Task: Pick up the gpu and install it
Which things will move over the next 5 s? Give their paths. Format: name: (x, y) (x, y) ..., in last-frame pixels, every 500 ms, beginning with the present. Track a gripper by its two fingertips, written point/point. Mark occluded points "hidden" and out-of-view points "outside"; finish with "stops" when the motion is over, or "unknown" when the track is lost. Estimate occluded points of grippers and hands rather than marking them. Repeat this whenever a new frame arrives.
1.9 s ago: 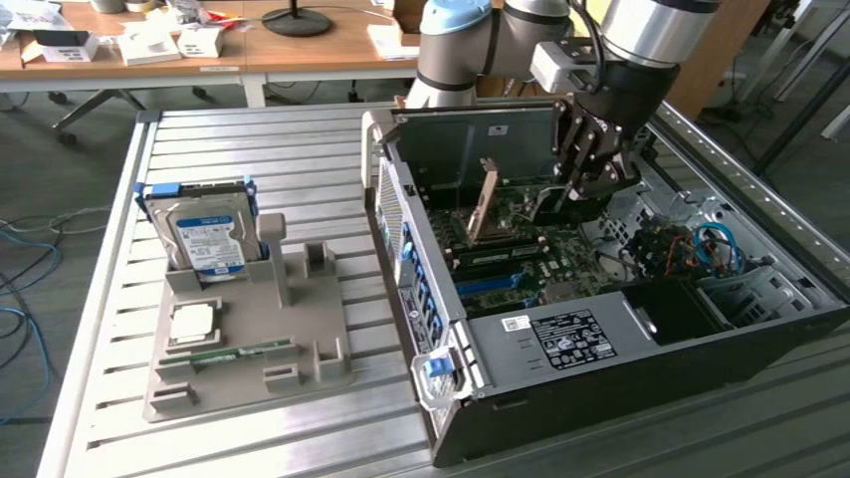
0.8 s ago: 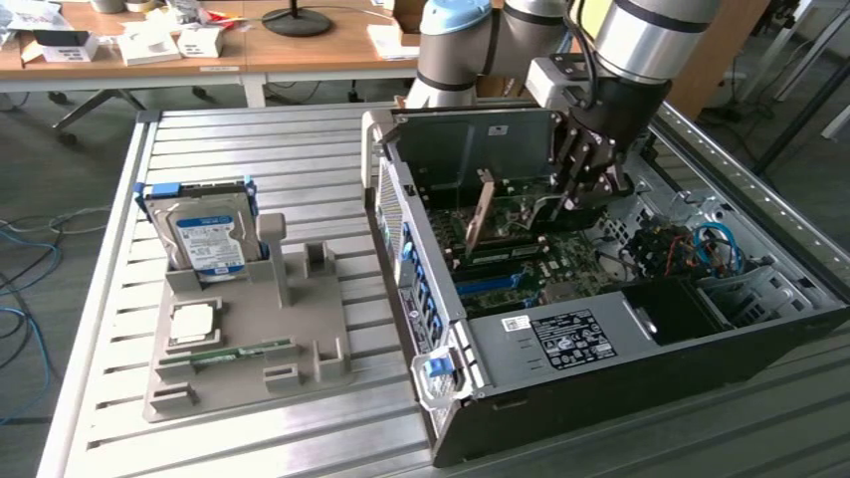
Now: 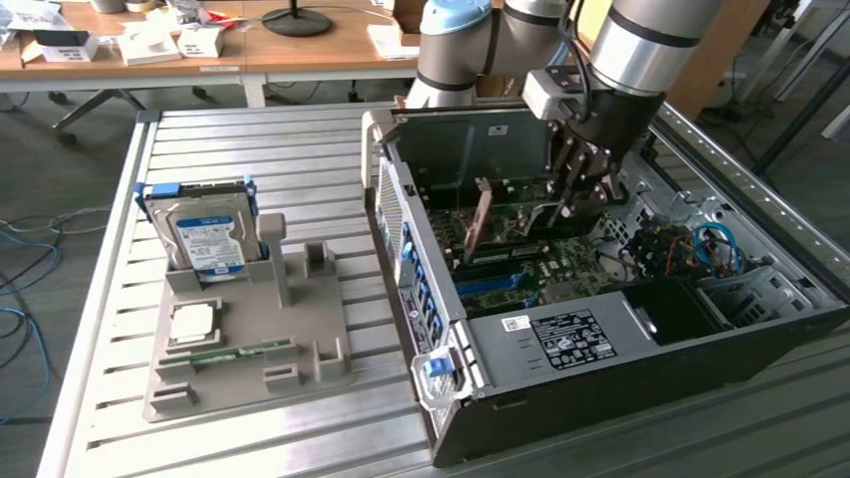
graphics card with metal bracket: (529, 228) (527, 233) (525, 236) (525, 238) (523, 240) (521, 242) (519, 244) (517, 247) stops
gripper: (545, 234)/(550, 244) (543, 237)/(549, 248) (542, 241)/(547, 251) (541, 241)/(547, 251) (537, 242)/(543, 252) (536, 244)/(541, 255) (534, 248)/(539, 258) (532, 250)/(537, 261) stops

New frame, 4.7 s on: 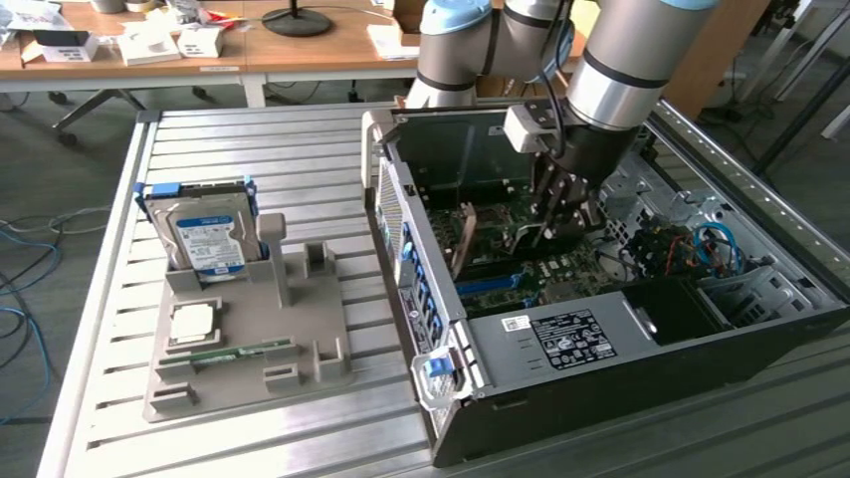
gripper: (531, 253)/(535, 263) (529, 254)/(534, 264) (526, 255)/(531, 266) (524, 257)/(528, 267) (522, 257)/(527, 268) (521, 258)/(526, 269) (520, 259)/(525, 269) (519, 259)/(524, 269) (518, 259)/(523, 270) (517, 260)/(522, 270) (511, 262)/(516, 273)

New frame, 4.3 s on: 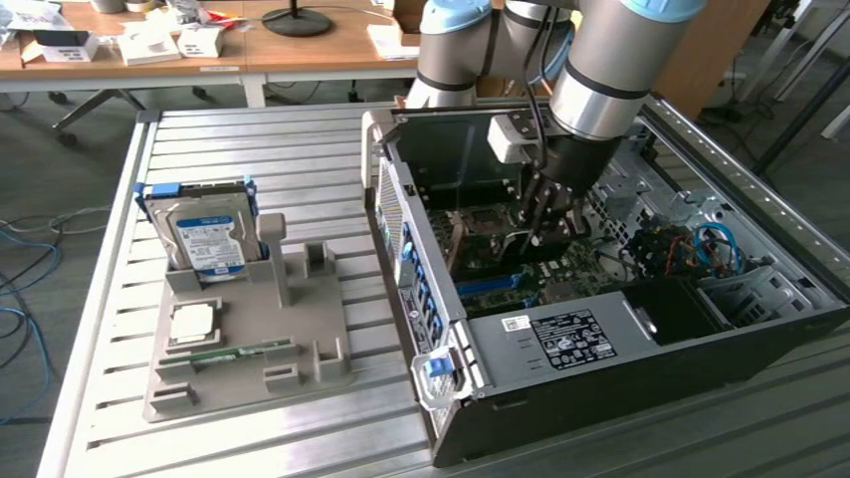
gripper: (518, 259)/(523, 270) (512, 261)/(517, 271) (511, 263)/(515, 274) (508, 263)/(513, 274) stops

